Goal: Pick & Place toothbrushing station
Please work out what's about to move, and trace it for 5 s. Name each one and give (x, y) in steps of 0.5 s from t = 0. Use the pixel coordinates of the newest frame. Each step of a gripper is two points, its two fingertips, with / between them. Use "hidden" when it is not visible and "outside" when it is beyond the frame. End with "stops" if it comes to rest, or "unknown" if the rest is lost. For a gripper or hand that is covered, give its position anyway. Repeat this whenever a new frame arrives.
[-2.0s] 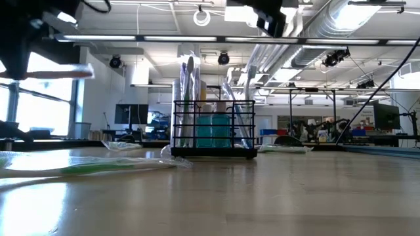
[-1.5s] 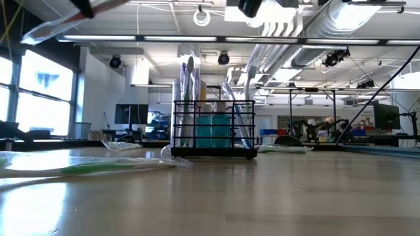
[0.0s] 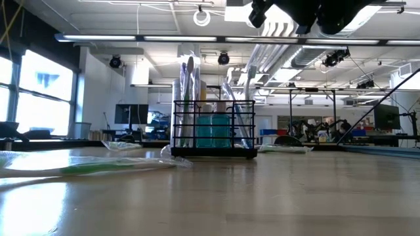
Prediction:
wrapped orange toothbrush: hidden hidden hidden hidden hidden hidden (253, 7) (253, 7) (256, 6) (259, 5) (275, 8)
robot's left gripper: outside outside outside outside outside outside outside outside outside (188, 27)/(185, 26) (174, 29)/(170, 26)

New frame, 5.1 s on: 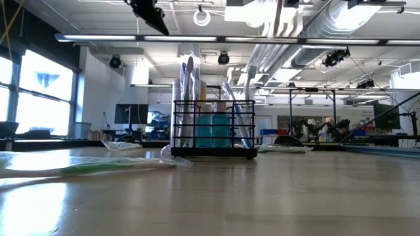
wrapped orange toothbrush: (279, 9) (291, 8) (292, 8) (296, 8) (315, 7) (289, 17) (262, 40) (254, 69) (246, 97) (243, 105) (241, 102)
robot's left gripper: (169, 34)/(165, 30) (150, 56)/(145, 48) (162, 42)/(159, 32) (172, 36)/(170, 25) (171, 29)/(169, 16) (170, 30)/(168, 16) (163, 30)/(159, 13) (163, 30)/(159, 12) (165, 33)/(162, 18) stops
robot's right gripper: outside outside outside outside outside outside (232, 16)/(232, 16) (231, 56)/(231, 56) (232, 81)/(232, 82) (230, 90)/(232, 93) (232, 75)/(238, 86)

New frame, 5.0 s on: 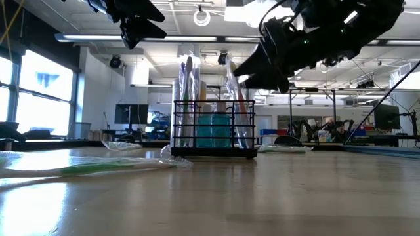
robot's left gripper: (166, 35)/(164, 20) (166, 34)/(164, 19) (166, 34)/(164, 18) (169, 29)/(169, 11) (171, 36)/(173, 22) (168, 36)/(169, 23) (165, 44)/(166, 32) (163, 46)/(164, 33) stops
robot's right gripper: (232, 75)/(238, 86) (247, 36)/(248, 54) (269, 29)/(269, 45) (293, 81)/(297, 92) (287, 88)/(293, 97) (294, 116)/(303, 122) (282, 112)/(290, 118) (284, 139)/(292, 142) (278, 142)/(284, 144) (284, 160)/(291, 160) (292, 161)/(292, 161)

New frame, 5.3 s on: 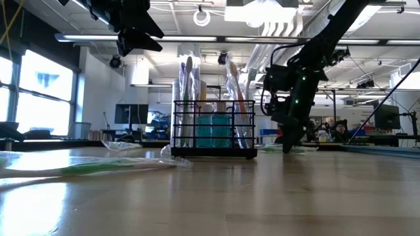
wrapped green toothbrush: (282, 149) (284, 115) (287, 81) (287, 13) (270, 2) (260, 1) (250, 3) (244, 4) (240, 5) (223, 6) (185, 4)
robot's left gripper: (162, 48)/(163, 36) (162, 48)/(163, 34) (167, 37)/(168, 24) outside outside outside outside outside outside outside outside
robot's right gripper: (293, 158)/(294, 158) (297, 136)/(297, 135) (294, 87)/(295, 87) (290, 22)/(290, 22) outside outside outside outside outside outside/(234, 7) outside

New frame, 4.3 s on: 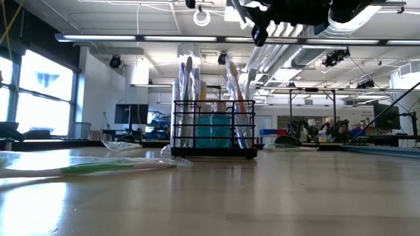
wrapped green toothbrush: (238, 7) (200, 5) (165, 4) (172, 32) (179, 60) (183, 77) (188, 92) (185, 98) (184, 98) stops
robot's left gripper: outside outside outside (177, 14)/(177, 14) (188, 33)/(188, 33) (195, 53)/(195, 53) (199, 66)/(200, 65) (196, 76)/(199, 72) (194, 78)/(199, 71) (193, 59)/(198, 53) (181, 25)/(184, 15)
robot's right gripper: outside/(234, 4) outside/(239, 2) outside outside outside stops

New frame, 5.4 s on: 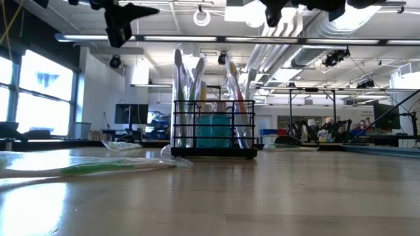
robot's left gripper: (159, 9)/outside outside outside (68, 44)/(65, 29) (75, 91)/(81, 84) (68, 129)/(71, 123) (55, 155)/(58, 152) (42, 181)/(41, 181) (17, 202)/(16, 203) (34, 113)/(33, 113) outside

